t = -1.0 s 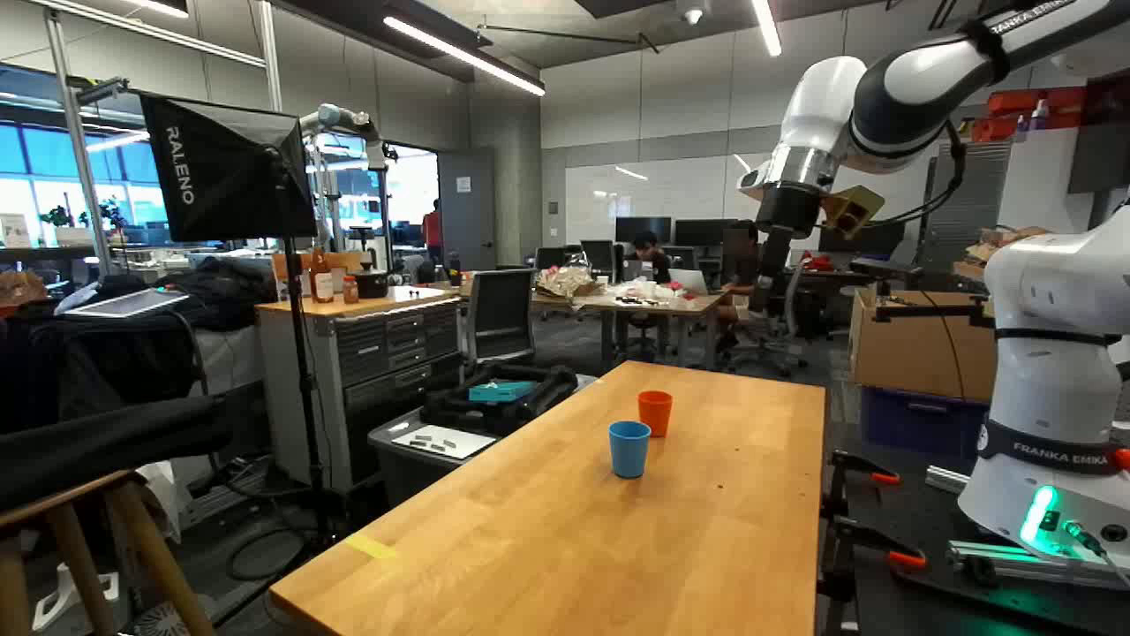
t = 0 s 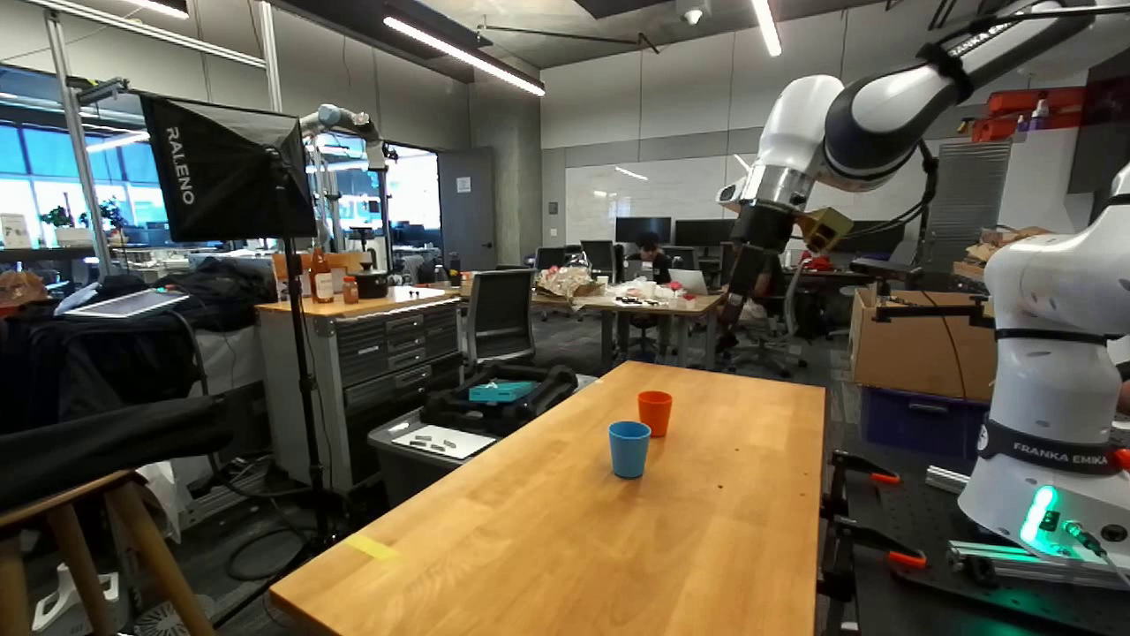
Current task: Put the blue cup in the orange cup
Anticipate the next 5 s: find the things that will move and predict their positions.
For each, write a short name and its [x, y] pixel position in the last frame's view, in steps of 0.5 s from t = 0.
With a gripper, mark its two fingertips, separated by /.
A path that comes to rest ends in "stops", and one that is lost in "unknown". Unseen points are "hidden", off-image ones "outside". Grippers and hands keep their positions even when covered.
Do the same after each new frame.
blue cup: [629, 449] [629, 449] [629, 449] [629, 449] [629, 449] [629, 449] [630, 449] [621, 443] [613, 406] [625, 371] [639, 356]
gripper: [730, 322]/[729, 322] [685, 370]/[680, 379] [637, 394]/[624, 409] [628, 403]/[612, 421] [635, 411]/[619, 430] [635, 431]/[620, 451] [621, 447]/[615, 454] [614, 448]/[613, 449] [604, 412]/[603, 413] [612, 372]/[611, 372] [630, 358]/[629, 359]

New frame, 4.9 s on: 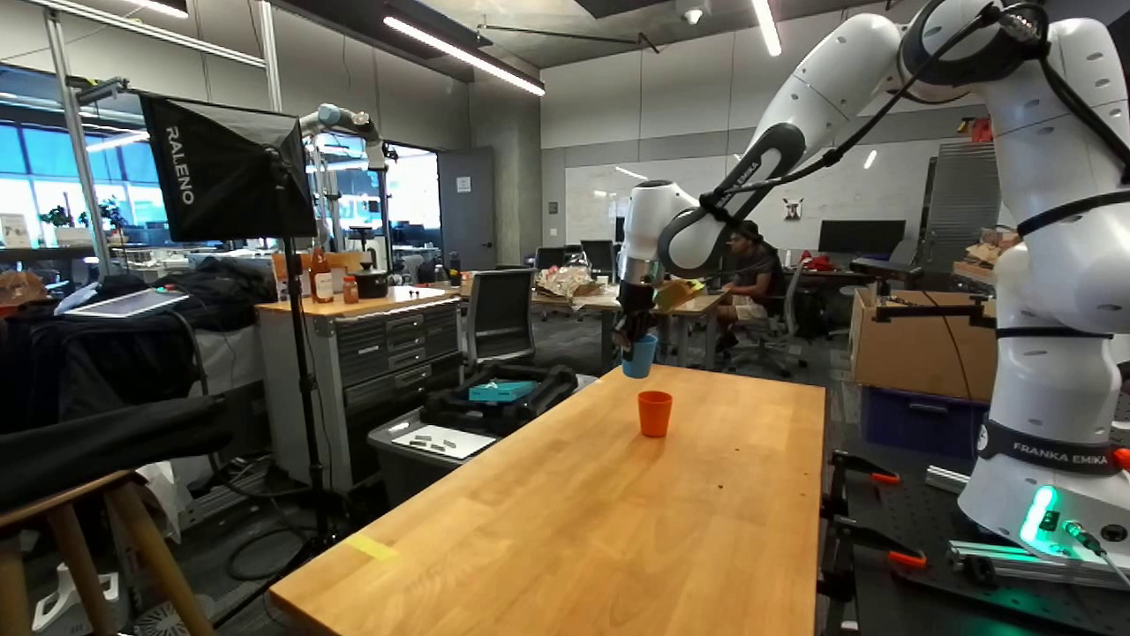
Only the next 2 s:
blue cup: [637, 355] [650, 359] [653, 360] [654, 379] [655, 397]
gripper: [628, 358]/[627, 359] [640, 363]/[639, 364] [644, 363]/[643, 364] [654, 359]/[640, 369] [642, 369]/[619, 380]

